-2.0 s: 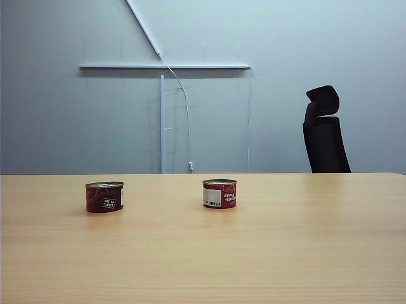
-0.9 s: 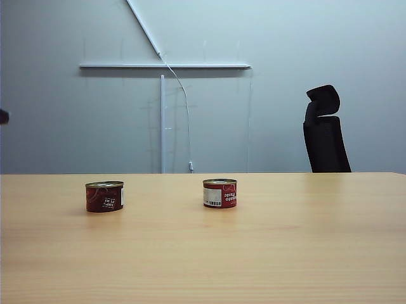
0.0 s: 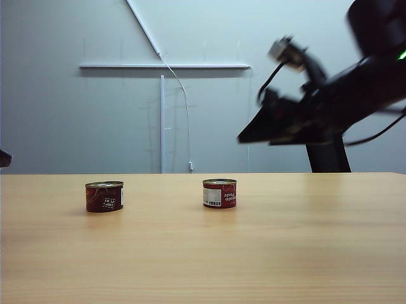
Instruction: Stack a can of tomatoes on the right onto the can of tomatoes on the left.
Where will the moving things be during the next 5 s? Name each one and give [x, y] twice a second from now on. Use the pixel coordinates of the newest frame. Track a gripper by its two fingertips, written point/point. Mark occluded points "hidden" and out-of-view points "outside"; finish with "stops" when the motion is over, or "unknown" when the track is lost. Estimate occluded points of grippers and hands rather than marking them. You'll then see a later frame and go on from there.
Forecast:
red tomato paste can with barcode label: [219, 194] [219, 194] [219, 194] [219, 194] [208, 187] [118, 140] [102, 158] [106, 167] [106, 167] [103, 174] [103, 174]
robot's right gripper: [247, 133]/[277, 135] [208, 168]/[237, 165] [203, 185]/[234, 178] [201, 188]/[232, 181] [205, 195]/[223, 191] [108, 141]/[130, 139] [90, 160]/[113, 157] [94, 169]/[117, 165] [93, 169]/[116, 165] [85, 167]/[117, 162] [77, 132]/[119, 133]

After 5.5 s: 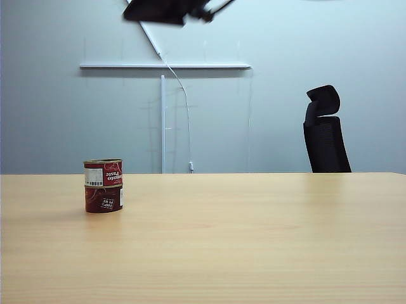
robot's right gripper: [123, 17]/[125, 17] outside outside outside outside outside outside outside outside outside outside

